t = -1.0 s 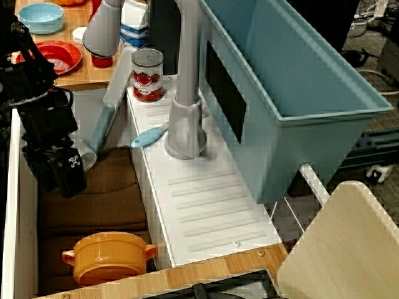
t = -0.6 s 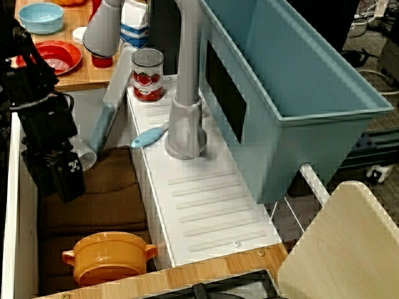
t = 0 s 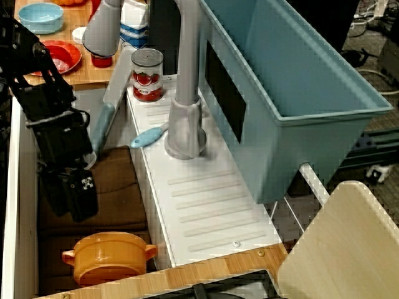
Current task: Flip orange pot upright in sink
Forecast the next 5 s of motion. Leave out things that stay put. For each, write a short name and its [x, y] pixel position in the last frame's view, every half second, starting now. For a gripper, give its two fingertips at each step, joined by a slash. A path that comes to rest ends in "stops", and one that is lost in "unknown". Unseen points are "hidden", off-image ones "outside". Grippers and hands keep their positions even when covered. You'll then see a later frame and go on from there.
orange pot: [110, 259] [110, 259] [110, 259] [110, 259] [110, 259] [110, 259] [110, 259] [110, 259] [110, 261] [106, 262] [101, 262]
black robot gripper: [85, 217]/[61, 212] [81, 230]/[60, 223] [76, 237]/[59, 226] [79, 235]/[66, 225] [80, 233]/[76, 221] [76, 235]/[73, 222] [85, 242]/[82, 229] [97, 252]/[93, 238] [117, 255]/[110, 242] [114, 256]/[107, 243] [104, 258]/[96, 244]

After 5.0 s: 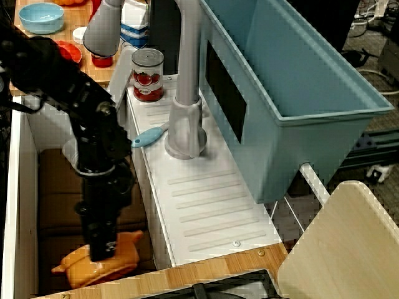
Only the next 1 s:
orange pot: [101, 262] [109, 265] [115, 267]
black robot gripper: [104, 258]/[96, 244] [87, 263]/[76, 250] [89, 271]/[72, 248]

